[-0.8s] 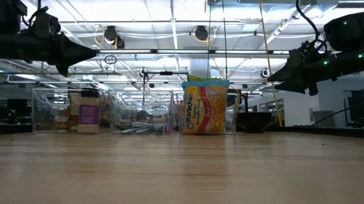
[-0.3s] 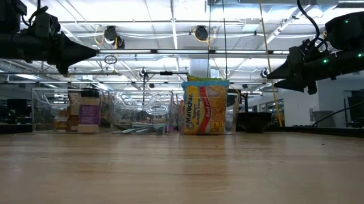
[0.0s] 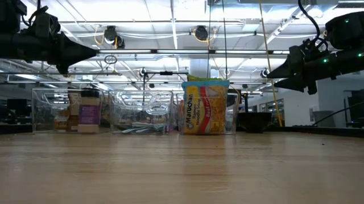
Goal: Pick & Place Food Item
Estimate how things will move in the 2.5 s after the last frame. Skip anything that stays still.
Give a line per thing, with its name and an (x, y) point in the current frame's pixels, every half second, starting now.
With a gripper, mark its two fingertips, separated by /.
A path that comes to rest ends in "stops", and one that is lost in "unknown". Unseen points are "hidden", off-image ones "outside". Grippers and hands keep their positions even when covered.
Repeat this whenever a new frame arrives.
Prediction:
robot's right gripper: (269, 84)/(275, 91) (269, 79)/(275, 87) (273, 62)/(278, 72) stops

